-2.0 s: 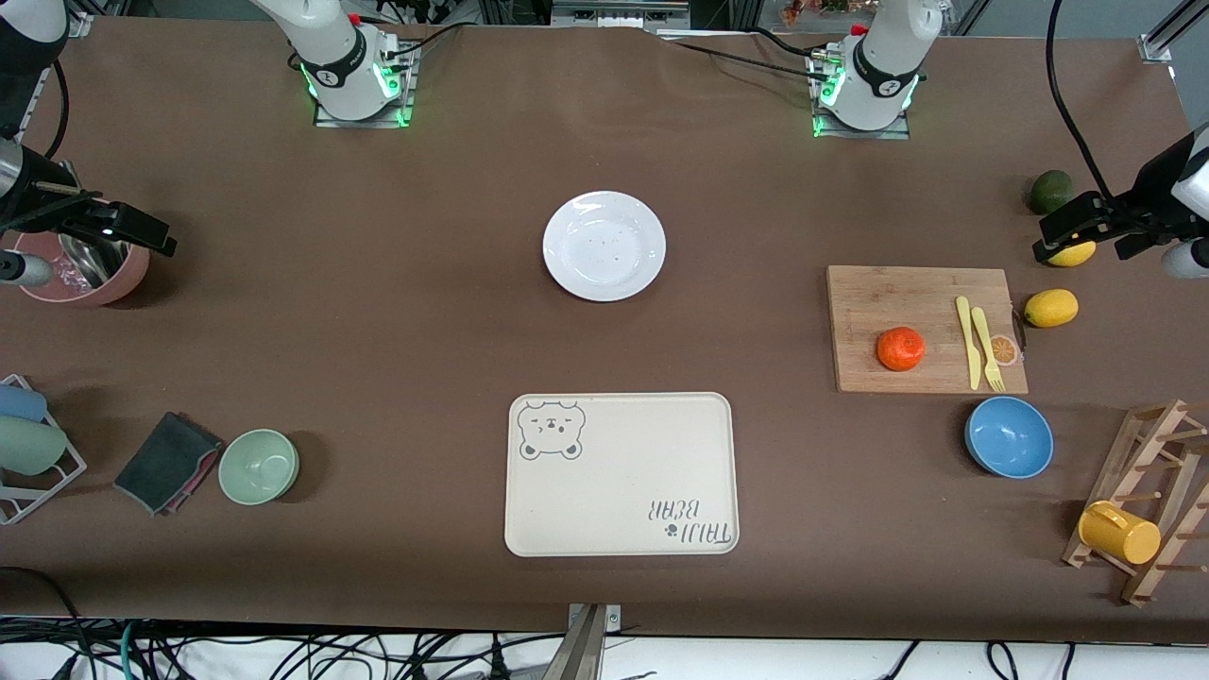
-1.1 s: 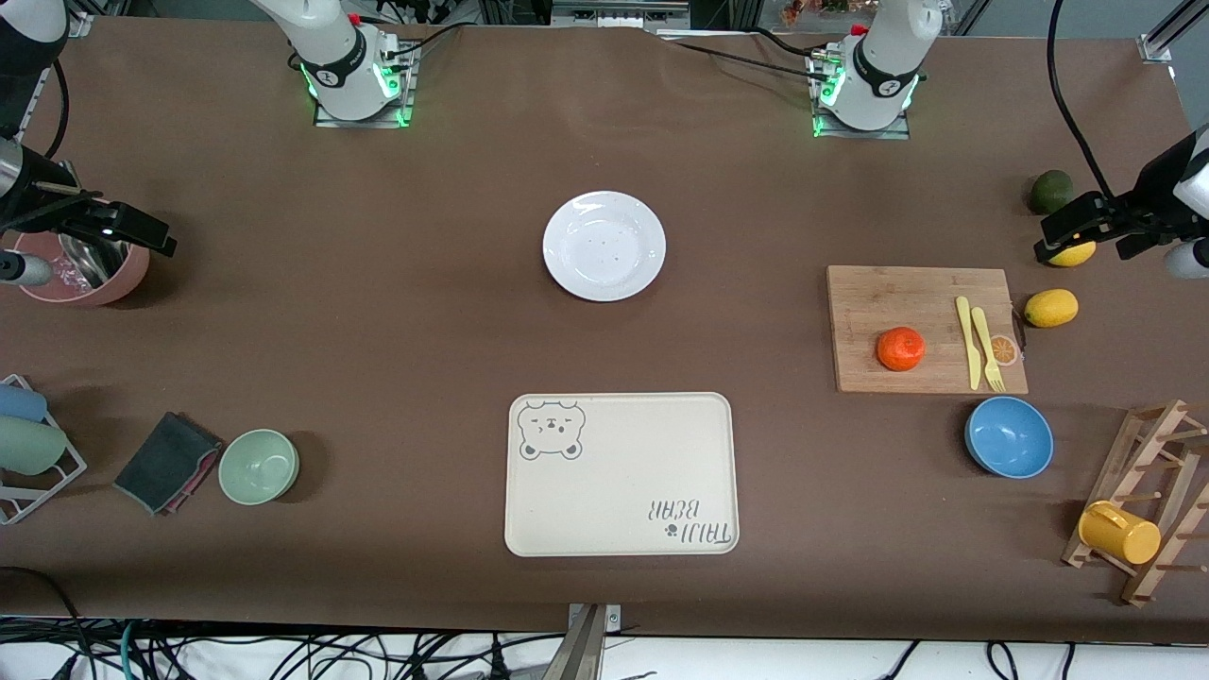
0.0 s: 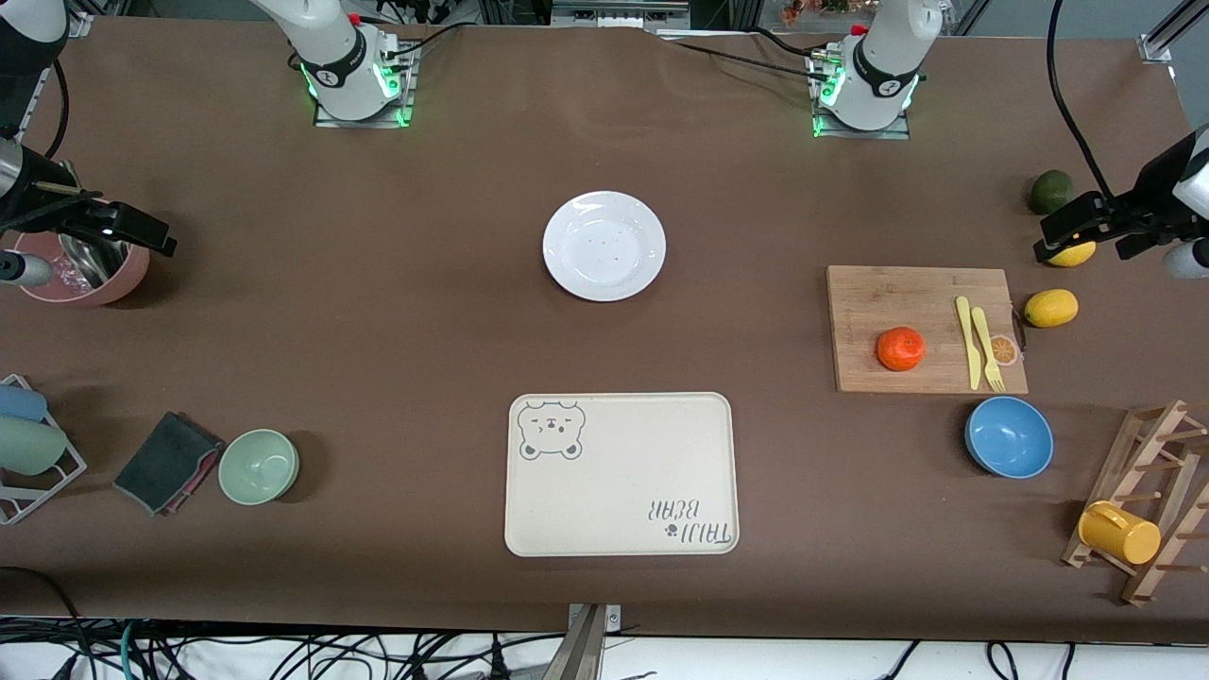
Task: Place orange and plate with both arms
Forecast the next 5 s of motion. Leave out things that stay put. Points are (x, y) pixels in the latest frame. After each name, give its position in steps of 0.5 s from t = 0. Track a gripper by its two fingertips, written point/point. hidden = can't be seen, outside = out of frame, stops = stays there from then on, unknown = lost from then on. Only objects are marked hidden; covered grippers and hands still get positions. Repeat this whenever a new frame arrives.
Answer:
robot's left gripper: (1040, 254)/(1115, 252) (1040, 254)/(1115, 252) (1040, 254)/(1115, 252) (1039, 254)/(1115, 252) (1039, 254)/(1115, 252) (1031, 266)/(1104, 263) (996, 273)/(1067, 273) (948, 313)/(1009, 312) (920, 334)/(975, 332) (900, 349)/(951, 346) (887, 361)/(935, 358)

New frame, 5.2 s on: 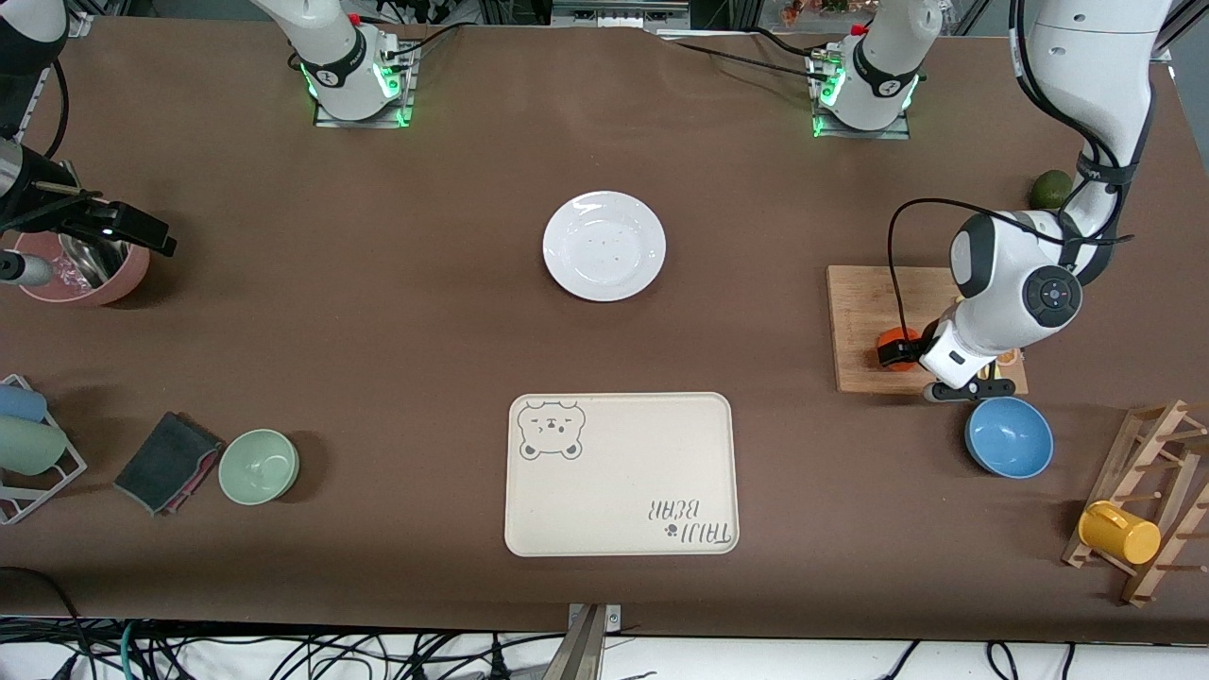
orange: (901, 348) (901, 348) (901, 348) (873, 346) (802, 328) (720, 293) (653, 254) (621, 238) (611, 238) stops
robot's left gripper: (885, 361)/(933, 358) (881, 357)/(929, 354) (883, 356)/(920, 354) (869, 357)/(908, 357) (778, 333)/(817, 334) (700, 295)/(737, 294) (637, 260)/(672, 255) (604, 245)/(637, 237) (597, 243)/(629, 234) (594, 253)/(629, 242) (607, 281)/(649, 265)

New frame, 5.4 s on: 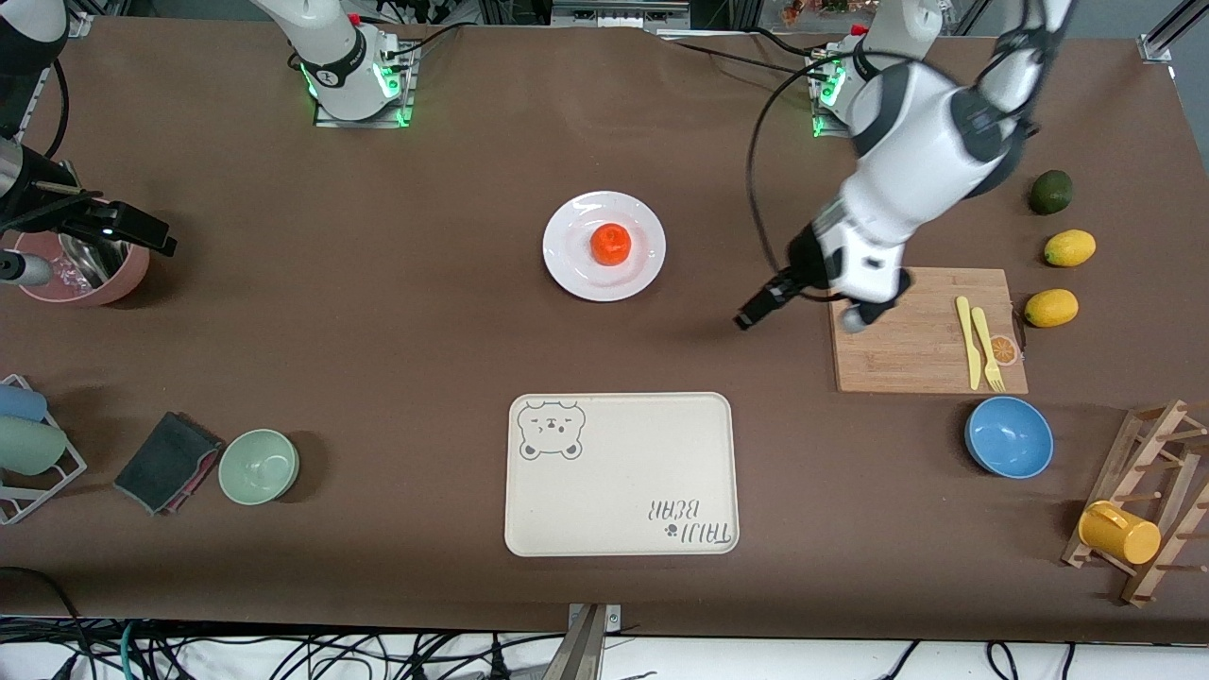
robot's left gripper: (740, 323)/(776, 295) (827, 313)/(875, 294) (942, 273)/(1005, 261) (1003, 253)/(1076, 239) (1001, 277)/(1075, 262) (1018, 282)/(1090, 265) stops
robot's right gripper: (101, 237)/(169, 248) (101, 237)/(169, 248) (101, 237)/(169, 248) (101, 237)/(169, 248) (101, 237)/(169, 248) (101, 237)/(169, 248) (101, 237)/(169, 248) (101, 237)/(169, 248) (101, 237)/(169, 249) (152, 251)/(212, 259) (277, 267)/(319, 270)

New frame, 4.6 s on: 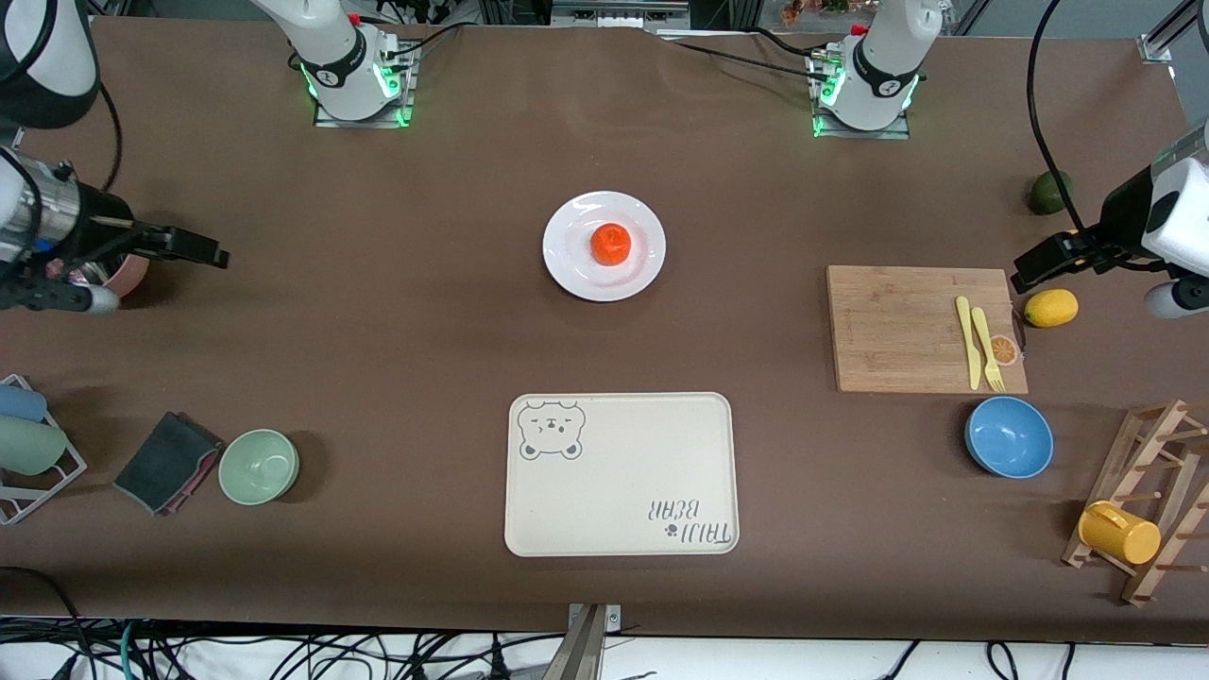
orange: (610, 244) (610, 244) (610, 244) (610, 244) (610, 244) (614, 244) (626, 244) (613, 267) (648, 288) (648, 322) (647, 356)
white plate: (604, 246) (604, 246) (604, 246) (604, 246) (604, 246) (608, 246) (619, 246) (623, 250) (623, 278) (619, 314) (614, 350)
robot's right gripper: (166, 253)/(224, 260) (292, 266)/(332, 269) (401, 240)/(437, 237) (489, 243)/(525, 240) (516, 248)/(552, 247) (539, 254)/(571, 252) (558, 255)/(564, 254) (562, 258)/(564, 257) (563, 279)/(565, 279) (549, 318)/(551, 318) (546, 336)/(548, 336)

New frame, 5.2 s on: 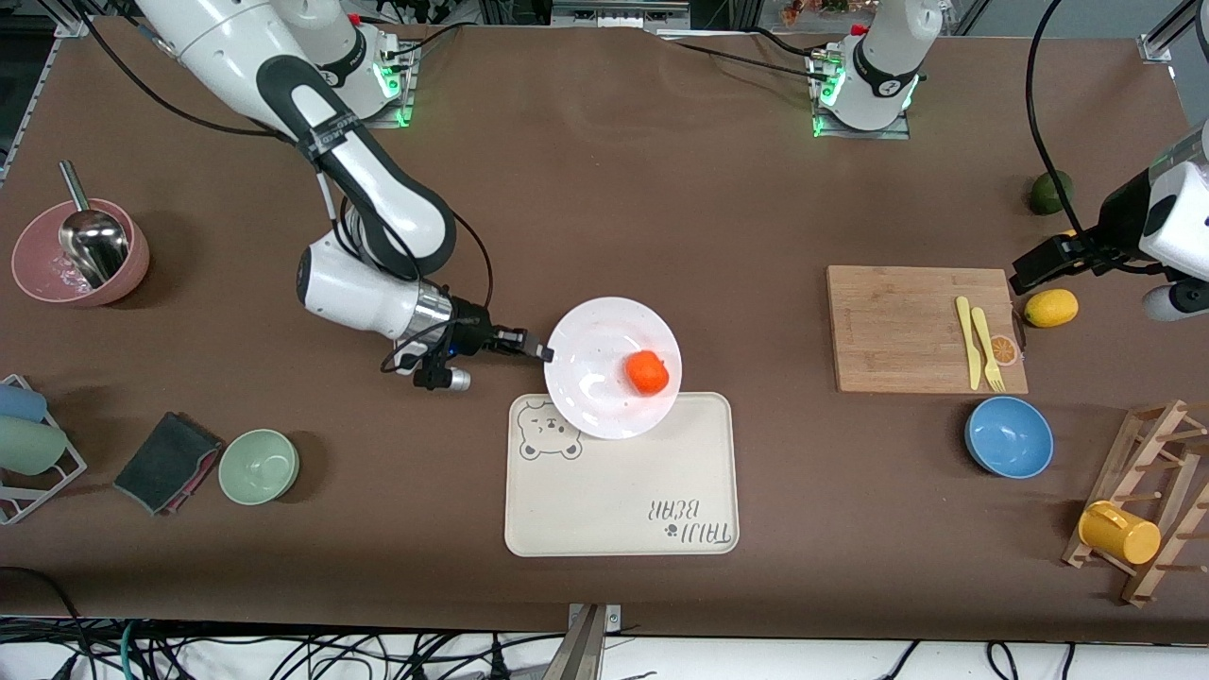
orange: (646, 372) (631, 450) (616, 489) (612, 495) stops
white plate: (612, 366) (612, 427) (605, 462) (599, 470) stops
robot's right gripper: (547, 357)/(549, 357) (547, 418)/(549, 418) (540, 447)/(541, 447) (532, 452)/(537, 454) (486, 462)/(517, 459) (440, 445)/(476, 428) (389, 411)/(431, 393) (266, 360)/(320, 345) (179, 293)/(246, 286) (125, 219)/(200, 225) (143, 227)/(212, 233)

